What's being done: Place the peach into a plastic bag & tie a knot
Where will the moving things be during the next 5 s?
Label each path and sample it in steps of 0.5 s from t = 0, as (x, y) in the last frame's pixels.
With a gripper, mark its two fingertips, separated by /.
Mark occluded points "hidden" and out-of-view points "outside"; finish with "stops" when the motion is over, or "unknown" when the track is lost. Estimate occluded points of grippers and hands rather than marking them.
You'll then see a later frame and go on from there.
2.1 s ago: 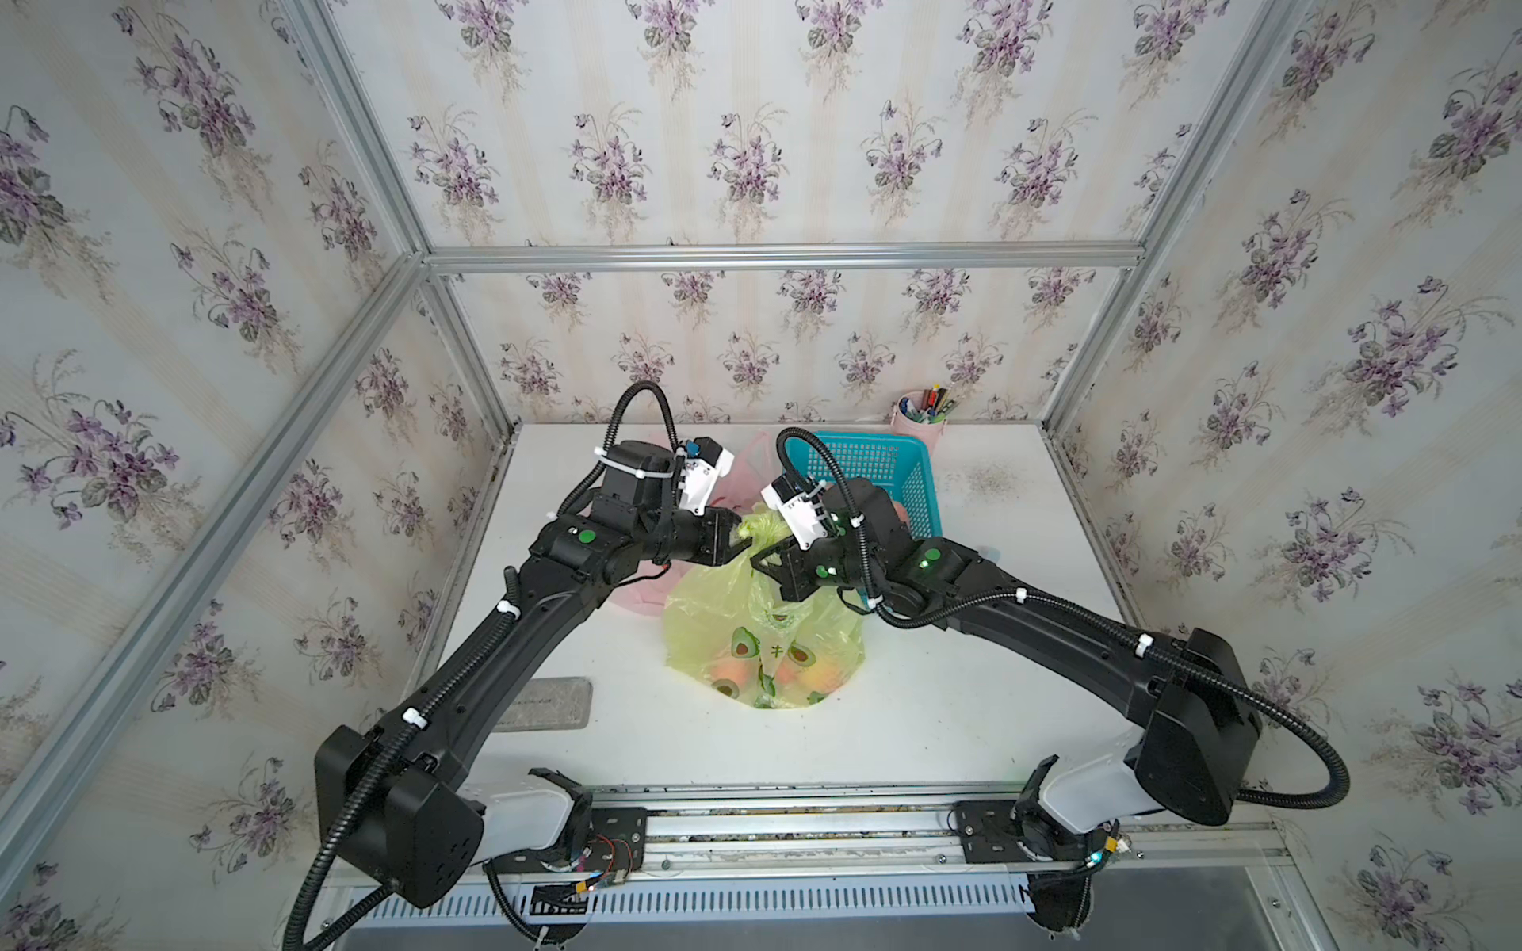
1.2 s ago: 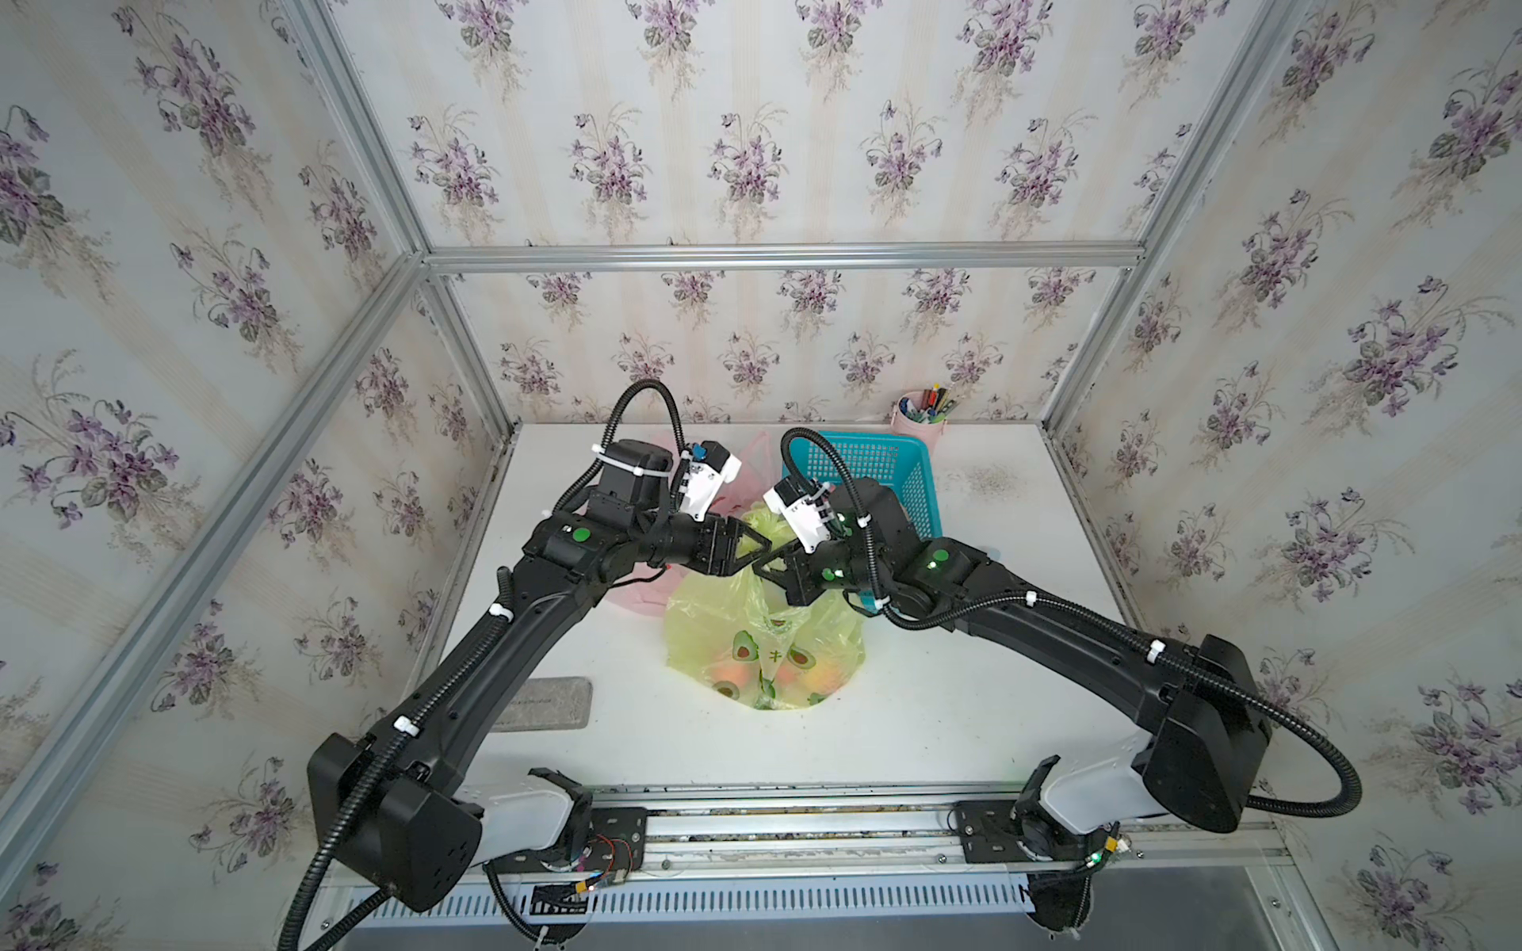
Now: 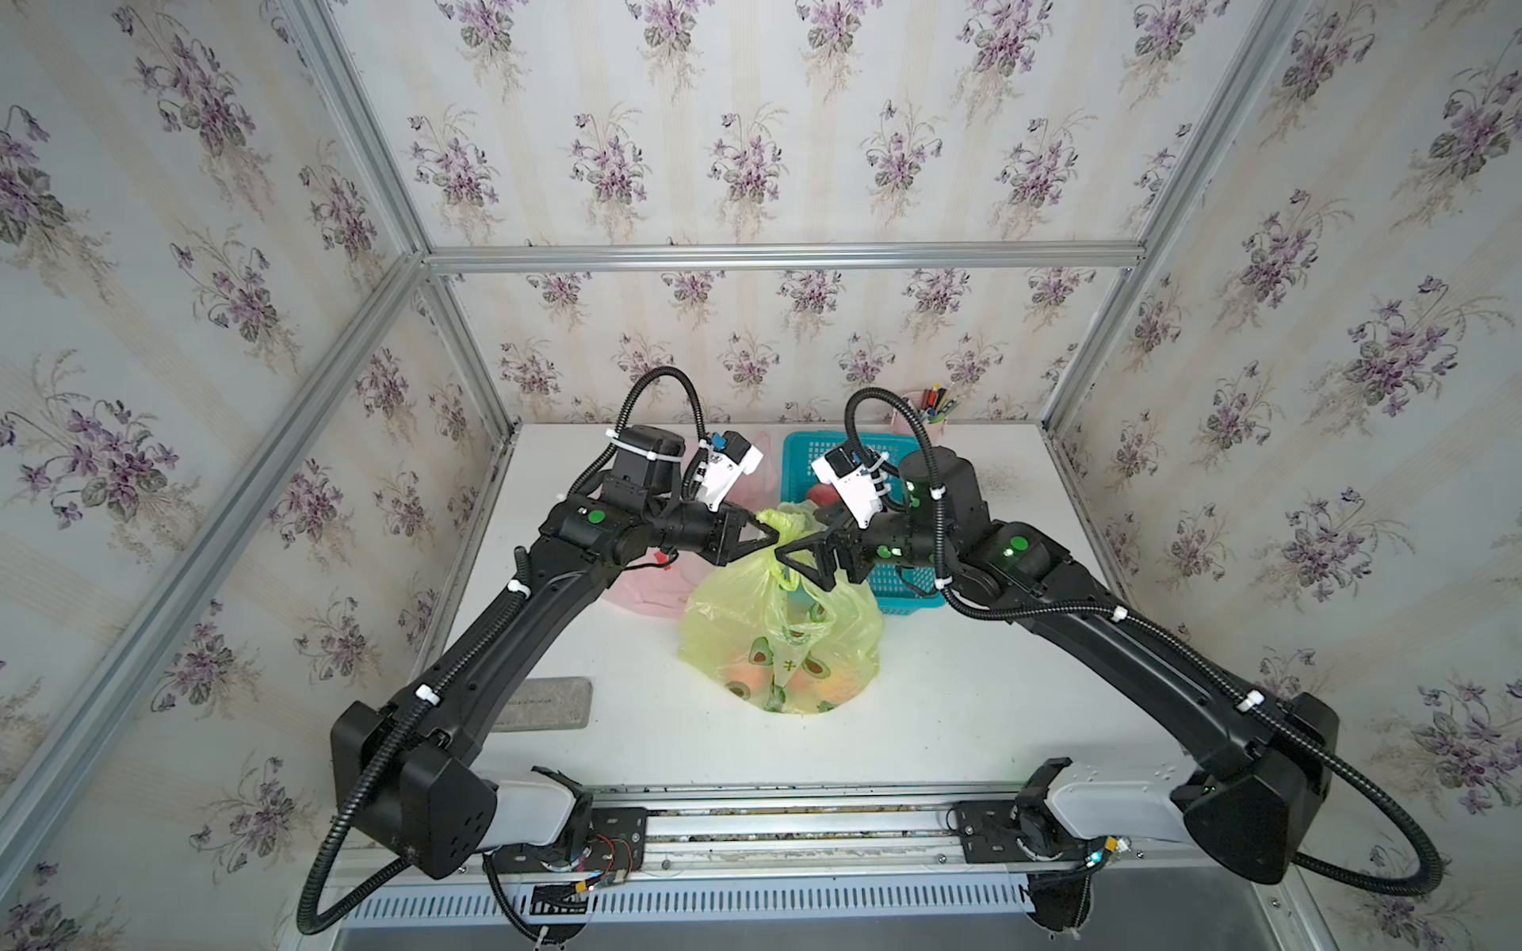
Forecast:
robot's left gripper: (776, 537)/(777, 537) (779, 540)/(780, 540) (762, 547)/(784, 559) (763, 573)/(786, 585) (769, 571)/(770, 571) (771, 566)/(772, 567) (784, 581)/(784, 582) (775, 571)/(787, 579) (755, 566)/(780, 584) (764, 572)/(765, 573) (764, 583)/(765, 583)
robot's right gripper: (779, 552)/(814, 516) (775, 564)/(794, 540) (787, 554)/(788, 553) (785, 555)/(786, 554) (786, 560)/(793, 552) (799, 556)/(799, 556) (800, 523)/(801, 522) (797, 522)/(798, 521) (782, 550)/(782, 549) (778, 556)/(786, 546) (788, 542)/(789, 541)

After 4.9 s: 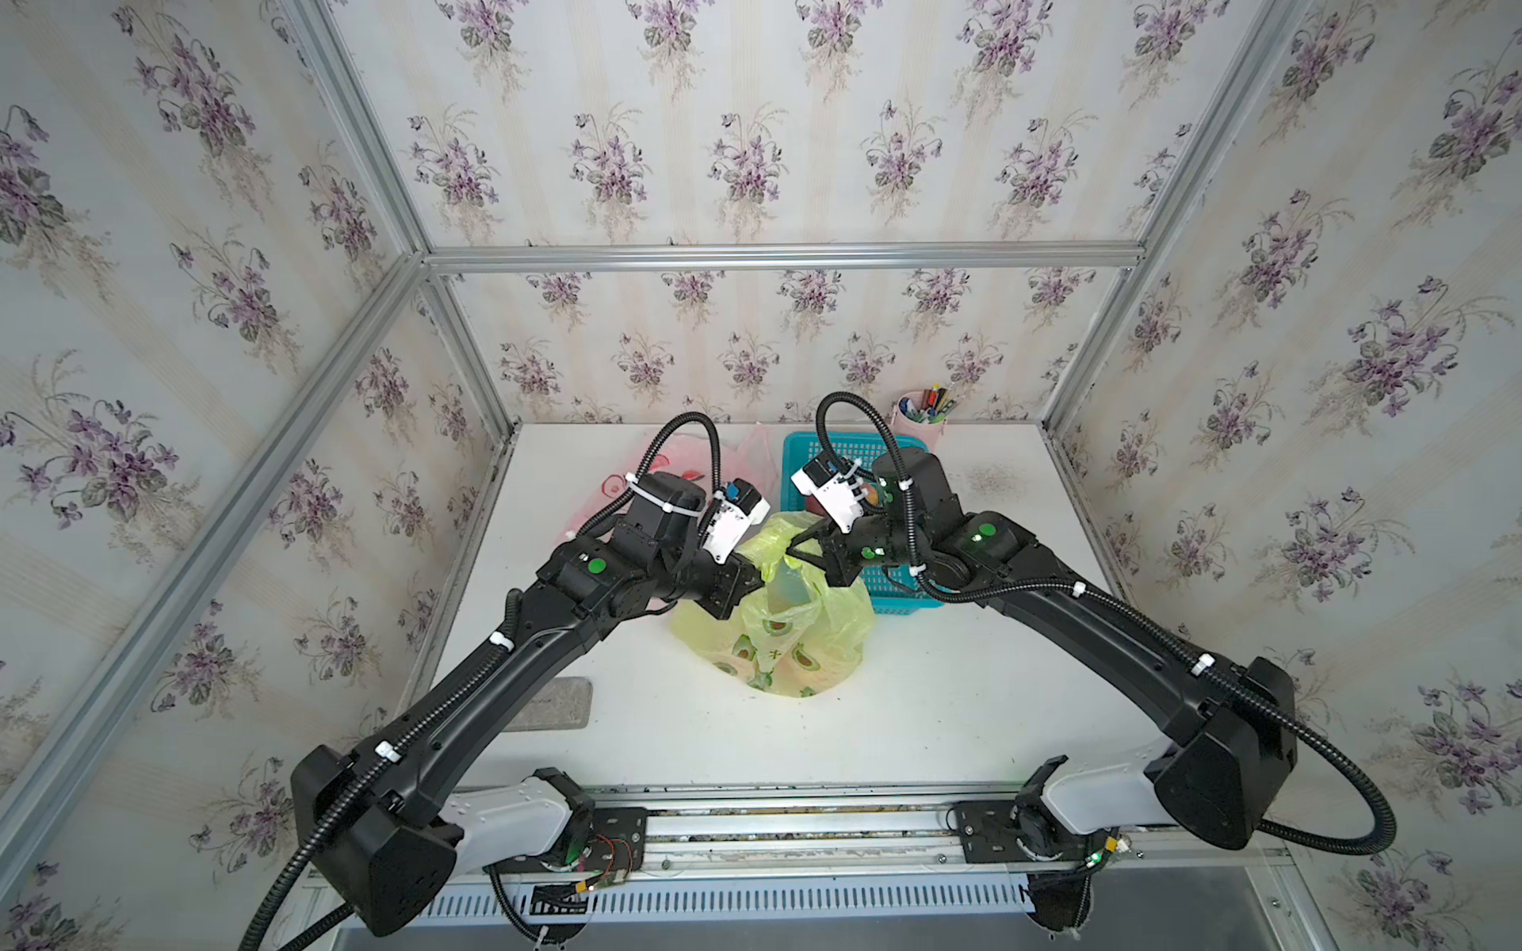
yellow-green plastic bag of peaches: (775, 616) (780, 618) (780, 618) (774, 622) (764, 627) (758, 642) stops
robot's left gripper: (762, 580)/(763, 580) (784, 595)/(785, 596) (785, 590)/(793, 596) (731, 577)/(762, 604) (714, 569)/(744, 598) (755, 594)/(757, 597) (761, 598)/(762, 599) (759, 599)/(761, 600) (759, 602)/(760, 603) (760, 604)/(762, 605) (770, 608)/(772, 610)
robot's right gripper: (787, 547)/(788, 546) (789, 530)/(790, 529) (788, 528)/(789, 527) (779, 550)/(779, 549) (770, 581)/(770, 580) (761, 592)/(761, 591) (768, 590)/(771, 581) (775, 576)/(780, 564) (777, 571)/(783, 559) (778, 562)/(778, 561) (766, 567)/(766, 566)

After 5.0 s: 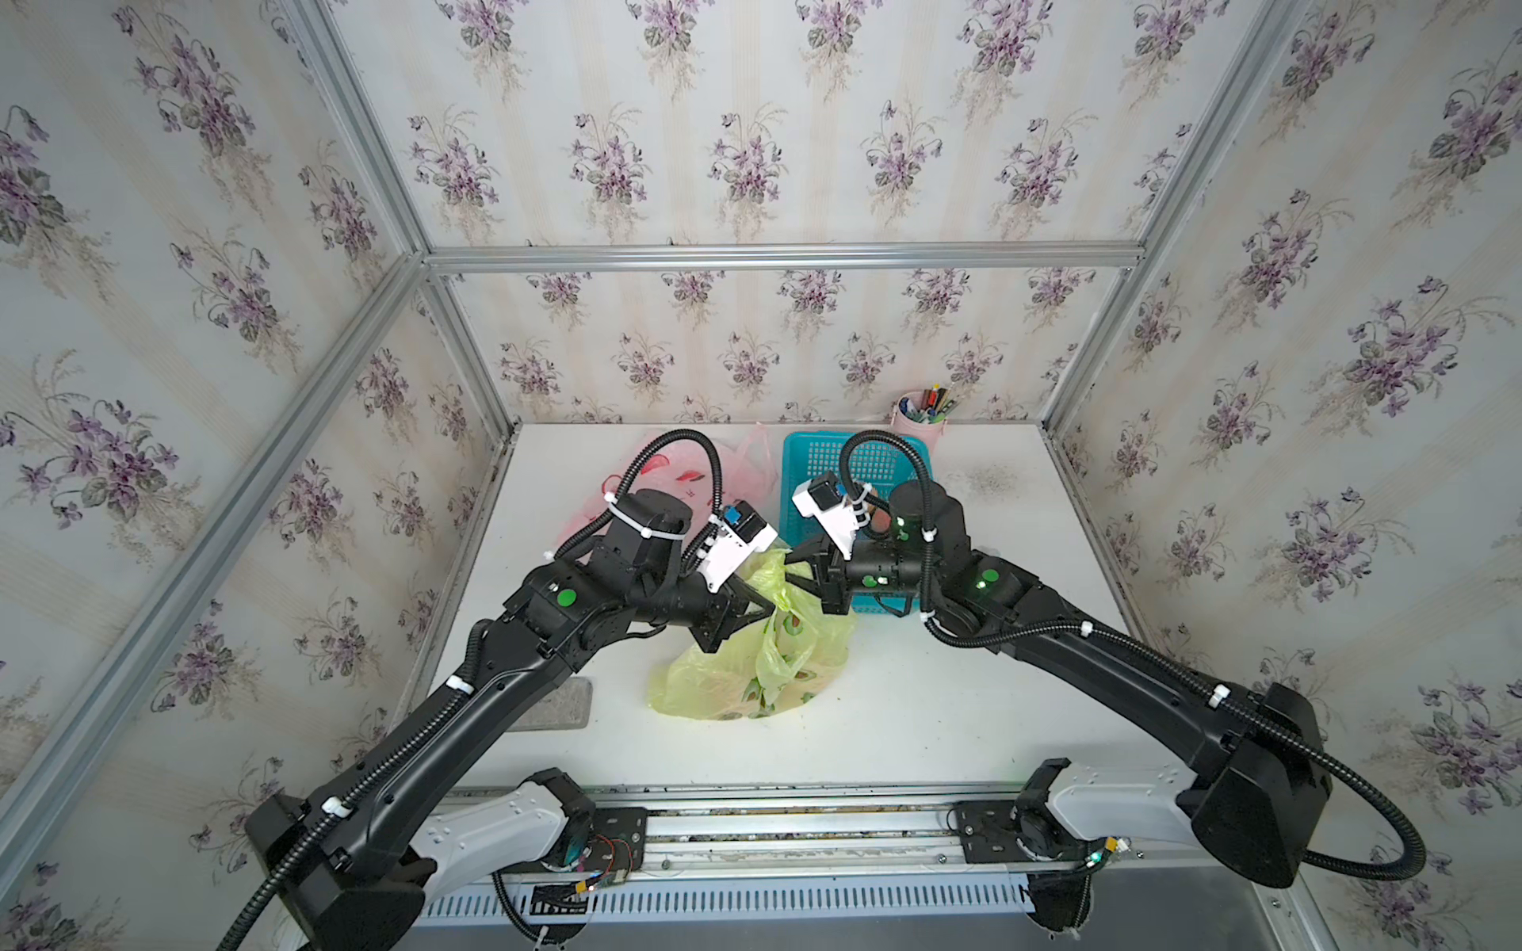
robot's left gripper: (771, 608)/(773, 610) (778, 596)/(796, 619) (756, 599)/(779, 636) (710, 555)/(732, 581) (773, 551)/(794, 566) (760, 546)/(785, 564) (762, 560)/(784, 577) (753, 545)/(774, 561) (706, 558)/(736, 582) (693, 542)/(716, 564) (713, 517)/(726, 529)
robot's right gripper: (766, 567)/(766, 566) (764, 555)/(764, 555) (765, 523)/(765, 522) (769, 524)/(769, 523) (760, 533)/(760, 532) (753, 529)/(753, 528) (746, 520)/(746, 520) (729, 533)/(729, 532) stops

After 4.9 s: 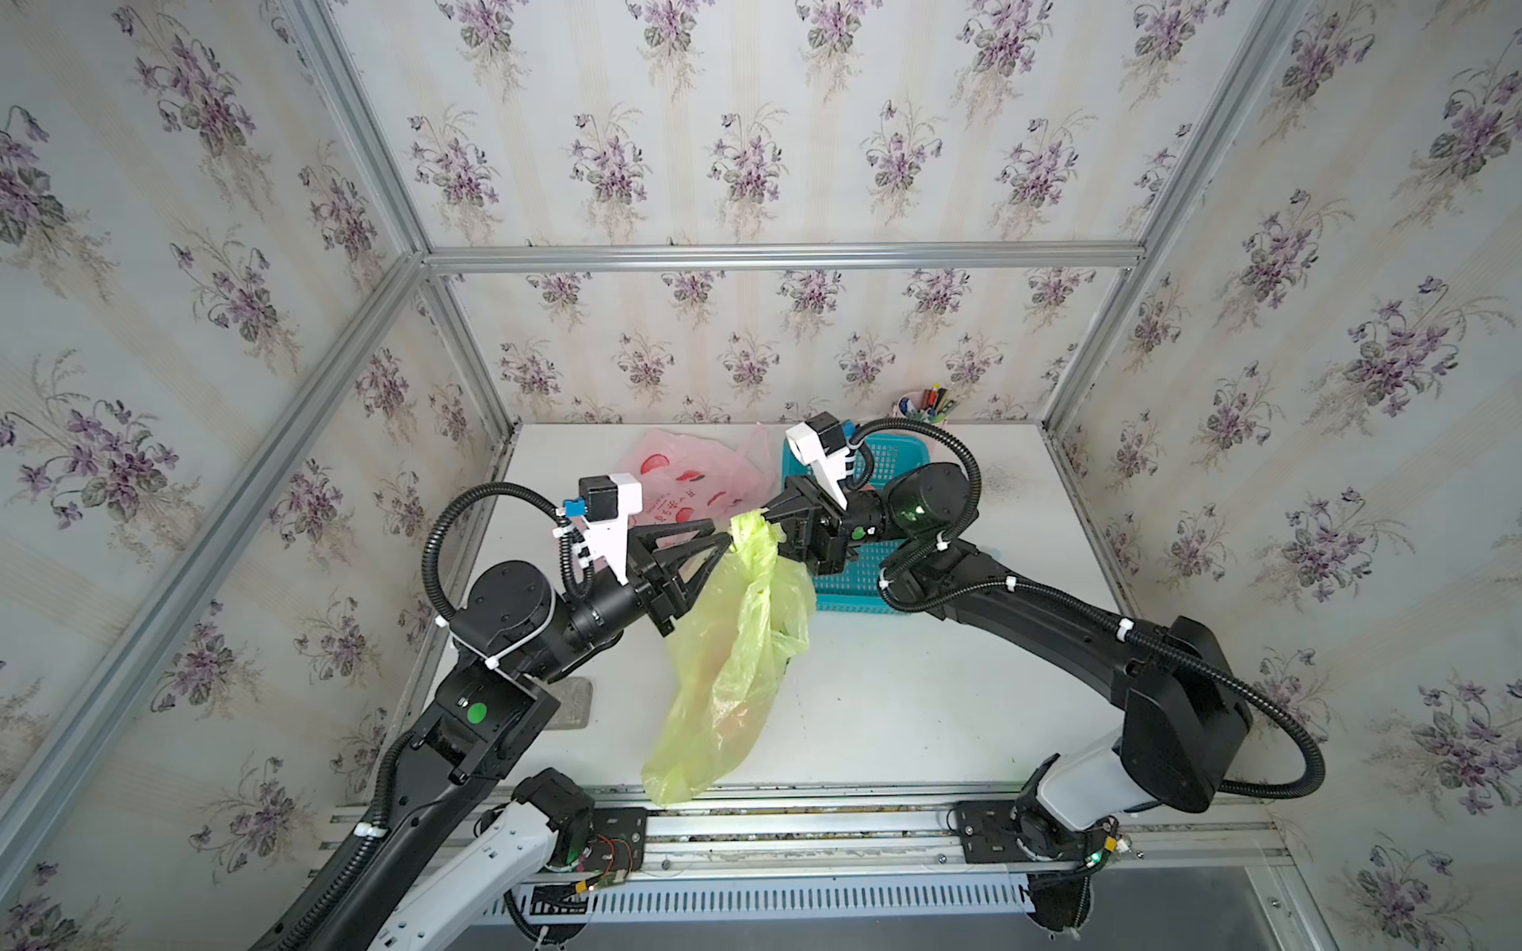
robot's left gripper: (713, 522)/(727, 534) (729, 521)/(737, 532) (736, 526)/(741, 536) (740, 524)/(743, 529) (741, 529)/(741, 530) (734, 530)/(734, 530) (741, 546)/(741, 546) (729, 541)/(729, 542) (733, 543)/(734, 544) (733, 553)/(734, 553) (737, 556)/(738, 557)
robot's right gripper: (732, 532)/(732, 531) (734, 530)/(734, 529) (736, 516)/(736, 515) (737, 517)/(736, 516) (737, 518)/(736, 517) (740, 535)/(739, 531) (742, 565)/(747, 549) (762, 561)/(779, 537) (742, 571)/(744, 567) (714, 563)/(718, 555) (733, 568)/(741, 557)

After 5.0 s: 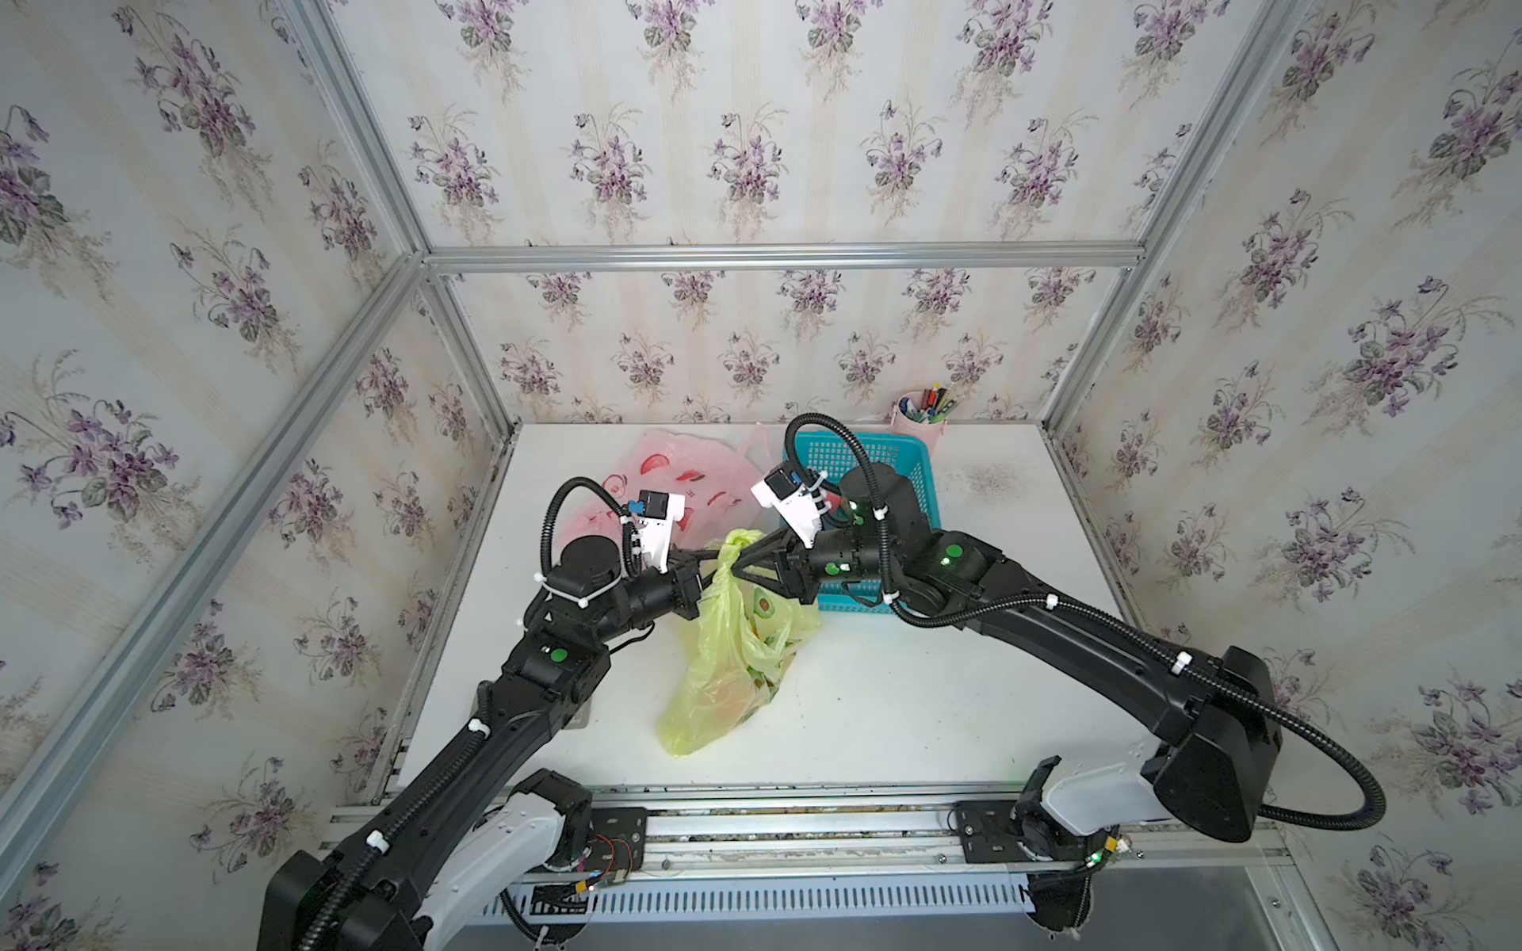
robot's left gripper: (737, 556)/(738, 557) (738, 556)/(739, 556) (735, 553)/(736, 553) (732, 555)/(733, 555) (731, 553)/(732, 553) (730, 548)/(730, 549) (732, 546)/(732, 547) (733, 537)/(734, 537) (710, 527)/(711, 527) (675, 519)/(676, 519) (646, 509)/(647, 509)
robot's right gripper: (733, 568)/(741, 557) (746, 578)/(753, 569) (716, 572)/(730, 557) (713, 570)/(727, 562) (714, 567)/(727, 560) (713, 576)/(730, 569) (718, 571)/(725, 569) (734, 566)/(735, 566) (751, 592)/(752, 592) (757, 621)/(758, 621) (773, 650)/(774, 649)

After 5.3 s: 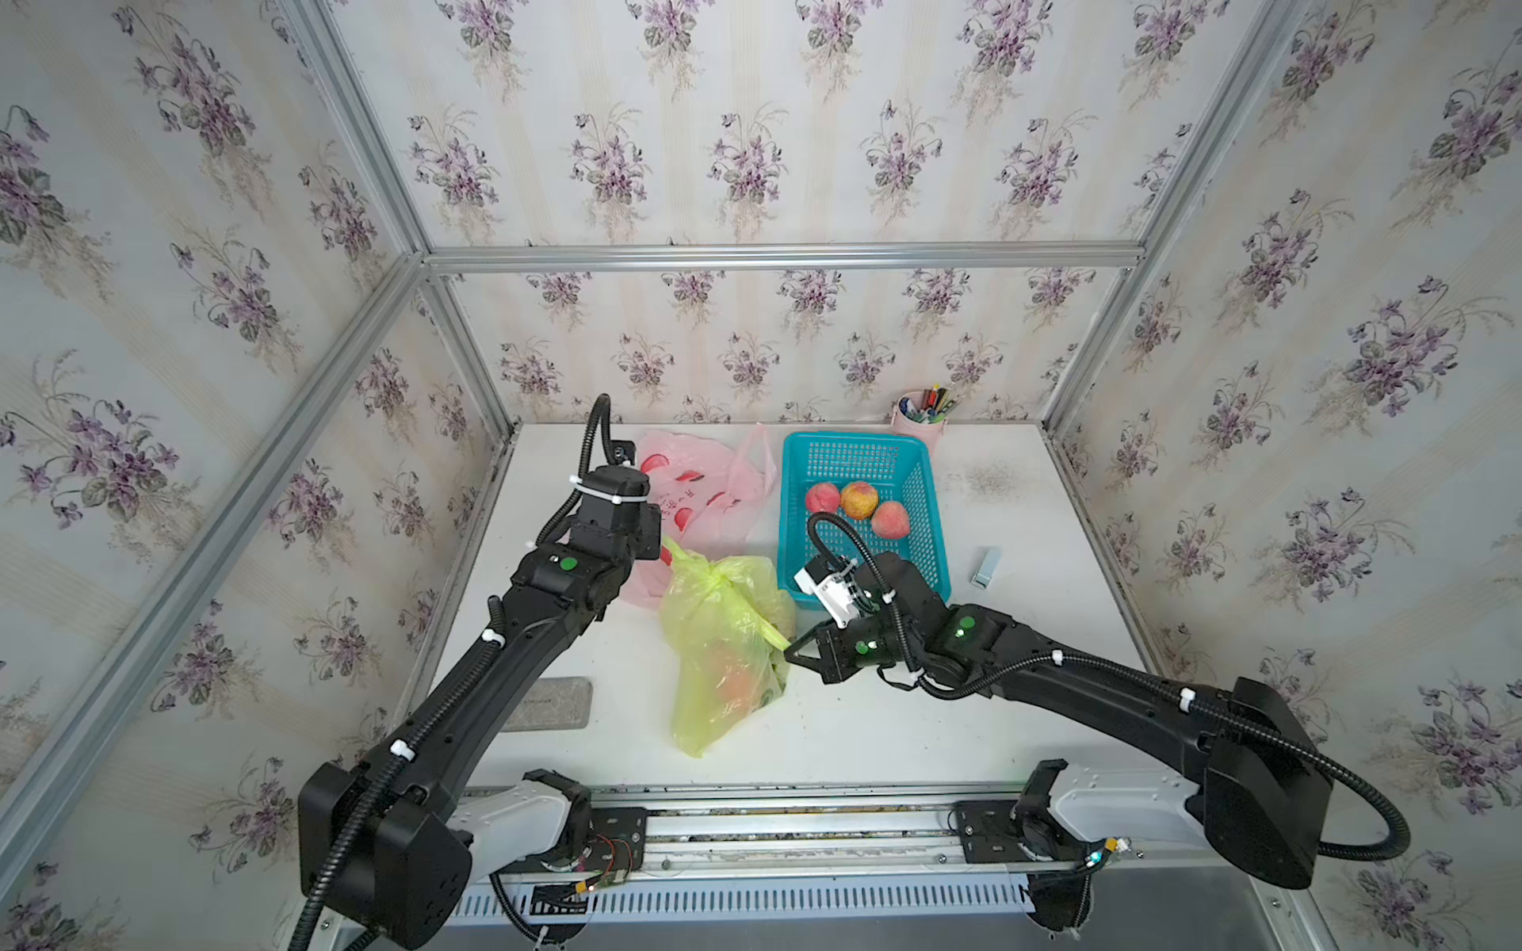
yellow-green plastic bag of peaches: (723, 642) (670, 585) (578, 553) (533, 576) (520, 574) (515, 575) (515, 577) (520, 580) (526, 582) (535, 584) (545, 586)
pink plastic bag: (685, 523) (685, 523) (685, 523) (685, 523) (685, 523) (685, 523) (689, 529) (697, 536) (704, 542) (717, 542) (731, 542)
pink peach: (823, 499) (823, 499) hidden hidden (823, 499) (823, 499) (823, 499) (823, 499) (823, 499) (807, 501) (791, 502)
robot's left gripper: (625, 510)/(627, 510) (569, 430)/(570, 430) (451, 402)/(469, 397) (554, 431)/(610, 420) (695, 500)/(740, 510) (685, 518)/(725, 528) (691, 522)/(720, 527) (705, 527)/(710, 528) (723, 503)/(725, 503) (710, 492)/(711, 492) (718, 473)/(719, 473)
robot's right gripper: (789, 659)/(789, 658) (757, 601)/(758, 601) (634, 530)/(641, 526) (719, 483)/(743, 482) (823, 482)/(857, 484) (822, 495)/(856, 495) (806, 488)/(841, 488) (802, 488)/(837, 487) (811, 500)/(835, 499) (815, 478)/(839, 477) (782, 483)/(805, 476)

